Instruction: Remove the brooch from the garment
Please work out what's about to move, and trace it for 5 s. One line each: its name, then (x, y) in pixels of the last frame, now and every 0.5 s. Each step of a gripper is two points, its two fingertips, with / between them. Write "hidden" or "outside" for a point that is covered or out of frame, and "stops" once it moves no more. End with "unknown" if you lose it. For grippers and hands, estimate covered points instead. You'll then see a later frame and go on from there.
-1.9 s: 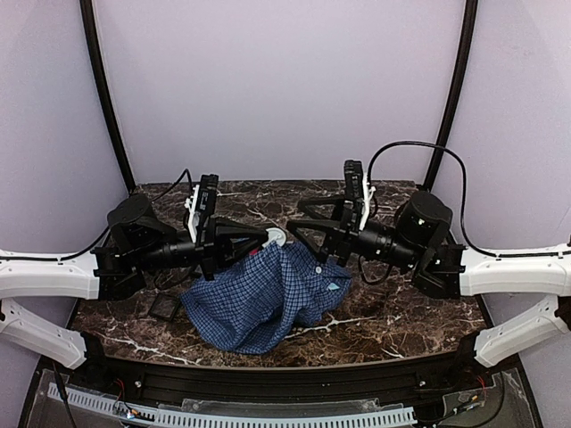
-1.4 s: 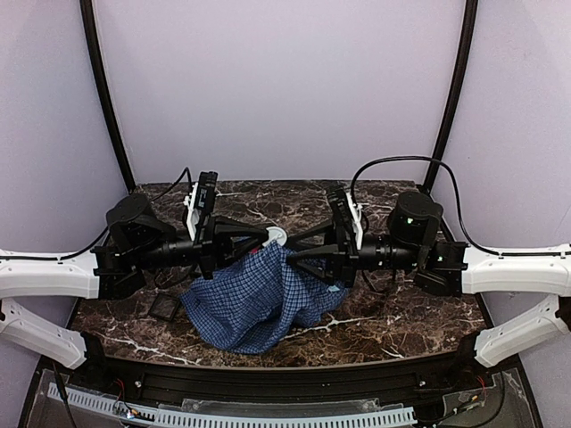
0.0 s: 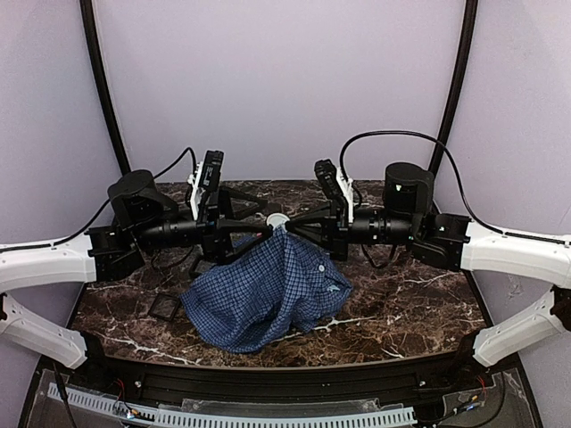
round white brooch: (277, 222) (277, 230) (276, 237) (276, 244) (277, 244) (270, 234) (262, 223) stops
left gripper: (267, 203)/(272, 232) (269, 218)/(273, 239) (271, 234)/(273, 246) (273, 246)/(274, 251) (274, 244)/(274, 248) (267, 234)/(267, 238) (260, 224)/(260, 228) stops
right gripper: (285, 223)/(285, 226) (284, 230)/(284, 233) (282, 236)/(282, 240) (280, 242)/(280, 245) (281, 243)/(281, 246) (290, 228)/(285, 244) (299, 212)/(290, 243) (289, 213)/(281, 239) (277, 217)/(273, 239) (273, 218)/(267, 235) (268, 221)/(264, 230)

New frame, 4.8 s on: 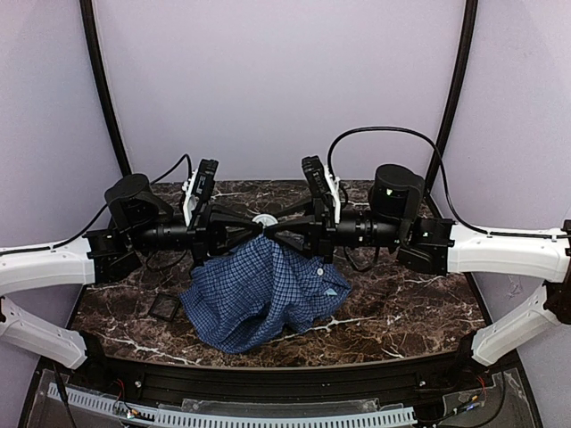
round white brooch: (265, 223) (263, 222) (261, 221) (264, 220) (267, 219) (271, 223) (276, 232) (277, 235) (277, 235) (275, 234) (273, 232)
left gripper: (263, 226)/(263, 229) (262, 224)/(262, 228) (261, 224)/(261, 227) (263, 223)/(263, 226) (266, 222)/(266, 225) (269, 225)/(269, 229) (273, 233)/(273, 237) (275, 235)/(275, 239) (274, 237)/(274, 240) (273, 235)/(273, 239) (271, 233)/(271, 236)
right gripper: (270, 218)/(264, 231) (266, 224)/(263, 229) (262, 224)/(261, 227) (265, 222)/(264, 226) (267, 221)/(267, 224) (278, 218)/(275, 228) (294, 215)/(289, 236) (287, 225)/(279, 247) (279, 227)/(273, 243) (276, 229)/(272, 239) (274, 230)/(271, 236)

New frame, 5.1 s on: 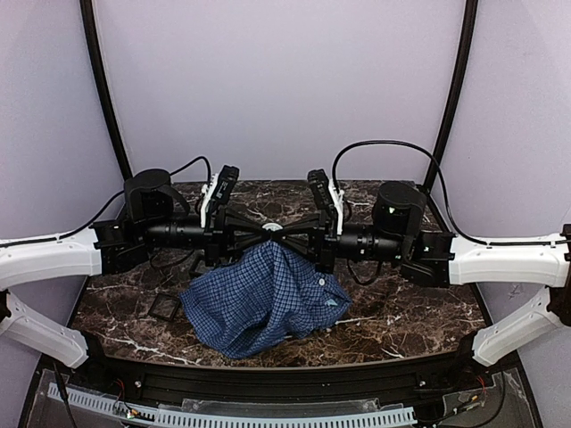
round white brooch: (272, 231) (274, 240) (277, 250) (281, 250) (281, 245) (281, 244) (280, 242) (279, 240) (277, 239) (277, 236) (276, 233)
left gripper: (270, 232)/(270, 235) (272, 242)/(272, 246) (274, 252)/(274, 256) (278, 251)/(278, 255) (278, 246)/(278, 250) (278, 245)/(278, 249) (277, 244)/(277, 248) (277, 242)/(277, 246) (276, 241)/(276, 244) (275, 237)/(275, 241) (274, 234)/(274, 237)
right gripper: (273, 231)/(271, 235) (272, 232)/(270, 245) (271, 232)/(270, 255) (287, 234)/(284, 263) (292, 236)/(286, 260) (285, 239)/(281, 258) (283, 237)/(279, 251) (281, 239)/(277, 248) (277, 242)/(276, 246) (277, 238)/(275, 242) (276, 234)/(274, 238)

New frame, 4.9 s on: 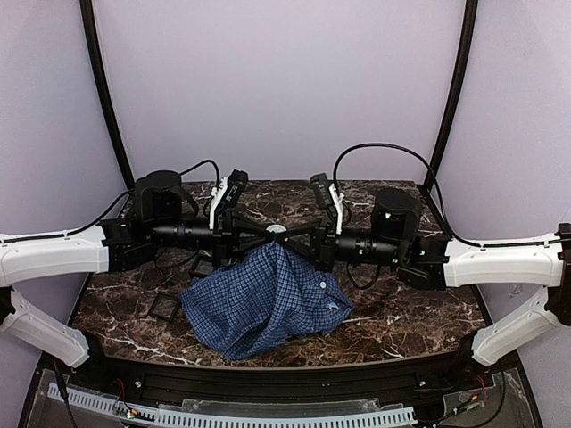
right gripper: (276, 234)/(274, 238) (277, 235)/(276, 239) (278, 236)/(277, 241) (296, 228)/(292, 243) (308, 226)/(302, 246) (294, 226)/(290, 238) (285, 236)/(284, 240) (284, 239)/(284, 243) (283, 243)/(283, 247) (284, 235)/(282, 252) (282, 237)/(276, 250)

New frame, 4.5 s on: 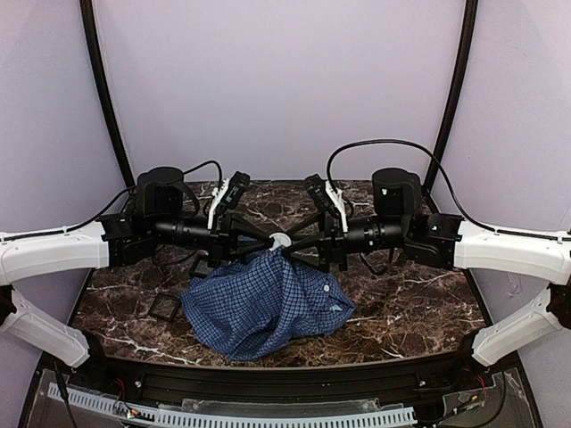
round white brooch: (280, 241) (279, 239) (279, 238) (278, 237) (275, 235) (273, 233) (270, 232) (273, 235) (281, 242) stops
right gripper: (285, 235)/(282, 252) (282, 236)/(276, 250) (280, 240)/(277, 248) (279, 241)/(277, 246) (277, 238)/(275, 242) (274, 235)/(274, 239) (270, 235)/(270, 238) (272, 237)/(271, 241) (281, 236)/(278, 251) (283, 238)/(282, 250) (284, 241)/(284, 247)

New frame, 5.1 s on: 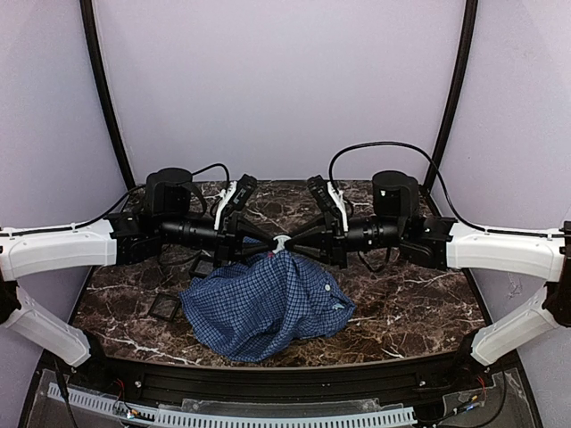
round white brooch: (282, 243) (283, 235) (286, 232) (301, 236) (319, 231) (291, 255) (279, 258) (279, 259) (278, 258) (278, 247) (277, 246)
left gripper: (277, 242)/(277, 246) (276, 228)/(277, 258) (271, 245)/(277, 257) (271, 242)/(271, 245) (258, 242)/(268, 261) (262, 230)/(270, 255) (271, 253)/(275, 270) (275, 262)/(275, 266) (275, 260)/(275, 263) (273, 250)/(273, 253) (273, 249)/(273, 252)
right gripper: (285, 242)/(285, 246) (286, 234)/(286, 237) (290, 230)/(290, 234) (304, 234)/(304, 238) (322, 230)/(322, 234) (295, 253)/(295, 257) (283, 255)/(283, 259) (283, 257)/(283, 260) (282, 255)/(282, 259) (290, 249)/(289, 274) (285, 246)/(278, 268)

